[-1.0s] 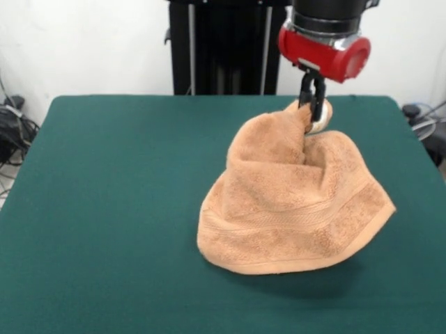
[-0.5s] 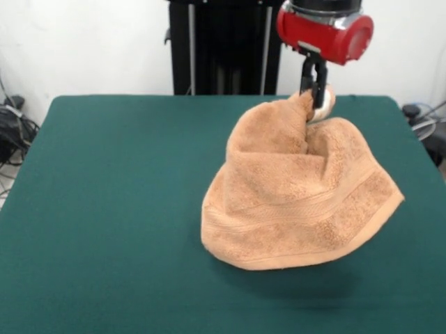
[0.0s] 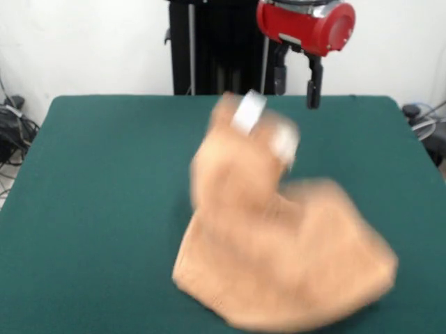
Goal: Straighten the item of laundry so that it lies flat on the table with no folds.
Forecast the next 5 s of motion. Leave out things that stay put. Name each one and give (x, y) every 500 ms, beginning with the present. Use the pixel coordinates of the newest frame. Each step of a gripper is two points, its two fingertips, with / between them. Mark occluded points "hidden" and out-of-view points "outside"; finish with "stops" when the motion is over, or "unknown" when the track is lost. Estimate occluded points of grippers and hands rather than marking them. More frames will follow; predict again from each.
peach towel: (276, 230) (268, 254) (268, 254) (268, 254) (268, 254) (265, 253) (256, 250) stops
gripper: (303, 102)/(288, 96) (313, 99)/(287, 90) (322, 100)/(296, 91) (332, 131)/(306, 121) (350, 197)/(325, 187) (321, 220)/(299, 209) (276, 198)/(257, 186) (273, 176)/(253, 164) (286, 177)/(265, 166) (293, 189)/(273, 177) (284, 208)/(265, 197)

